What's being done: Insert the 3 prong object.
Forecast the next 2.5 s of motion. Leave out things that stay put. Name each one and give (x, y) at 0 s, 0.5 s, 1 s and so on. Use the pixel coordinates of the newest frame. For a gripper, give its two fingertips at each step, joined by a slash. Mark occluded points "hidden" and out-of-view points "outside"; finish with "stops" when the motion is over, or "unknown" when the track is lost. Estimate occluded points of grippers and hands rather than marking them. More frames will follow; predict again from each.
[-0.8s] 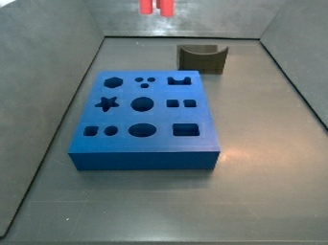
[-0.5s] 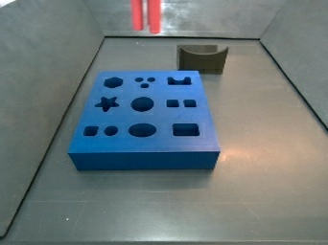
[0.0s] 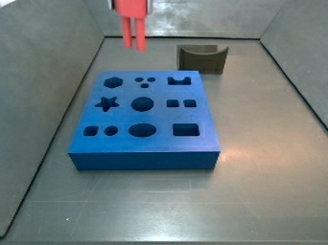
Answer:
red three-prong peg: (132, 20) (135, 38) (139, 53) (144, 58) (138, 63) (142, 76)
robot gripper: (112, 9)/(149, 14) (117, 28)/(147, 37) (124, 45)/(148, 56) (130, 51)/(154, 62) (125, 58)/(147, 69) (131, 72)/(152, 83)

